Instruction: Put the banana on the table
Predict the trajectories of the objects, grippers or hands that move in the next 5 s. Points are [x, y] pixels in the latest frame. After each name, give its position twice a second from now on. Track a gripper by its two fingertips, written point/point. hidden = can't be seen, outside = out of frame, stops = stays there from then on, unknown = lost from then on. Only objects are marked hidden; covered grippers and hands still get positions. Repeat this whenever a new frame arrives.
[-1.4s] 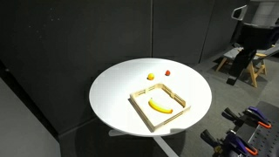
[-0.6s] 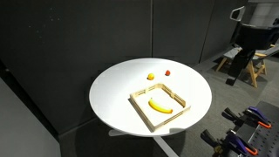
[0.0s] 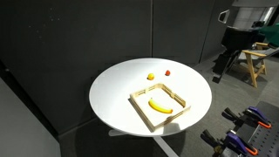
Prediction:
gripper: [227, 73]/[217, 82] [210, 71]/[199, 79] [193, 73]/[181, 79] [183, 76]/[173, 82] [179, 79]/[169, 86] [176, 81]/[167, 88] [175, 84]/[167, 92] [175, 84]/[166, 91] [174, 88]/[166, 95] [169, 92]/[161, 100] [165, 94]/[157, 101]

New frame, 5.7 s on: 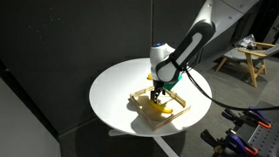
yellow banana: [160, 108] [160, 108] [160, 108] [160, 108] [160, 107] [160, 106] [161, 103] [162, 98] [163, 93] [169, 88] [176, 83]
gripper: [164, 95]/[156, 102] [164, 97]/[156, 105] [162, 99]/[155, 107] [162, 99]/[155, 107] [161, 102]/[156, 107] [160, 103]/[157, 106] [160, 100]/[156, 104] [159, 96]/[155, 99] [161, 90]/[157, 93] [168, 86]/[163, 88] [175, 80]/[171, 83]

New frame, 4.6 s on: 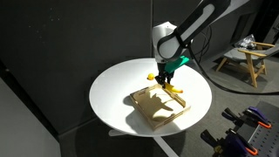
yellow banana: [170, 87] [178, 82] [184, 77] [188, 75] [190, 77] [189, 80] [188, 81] [189, 84] [189, 87] [187, 90] [187, 91]
gripper: [169, 85]/[165, 87] [177, 79]/[172, 81] [184, 73]/[179, 75] [188, 72]/[183, 74] [189, 75]/[185, 77] [188, 78]/[183, 80] [188, 79]/[183, 81] [188, 81]/[184, 83] [188, 85]/[184, 87] [187, 86]/[183, 88] [189, 85]/[181, 88]

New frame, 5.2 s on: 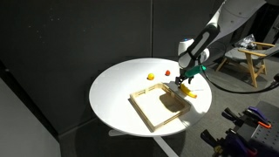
gripper: [189, 84]/[180, 88] [186, 82]/[177, 87] [184, 80]/[175, 85] [183, 77]/[174, 83] [182, 74]/[173, 80] [180, 70]/[171, 76] [180, 67]/[170, 73] [188, 65]/[177, 71] [200, 63]/[189, 69] [205, 61]/[196, 68] [206, 60]/[198, 66]

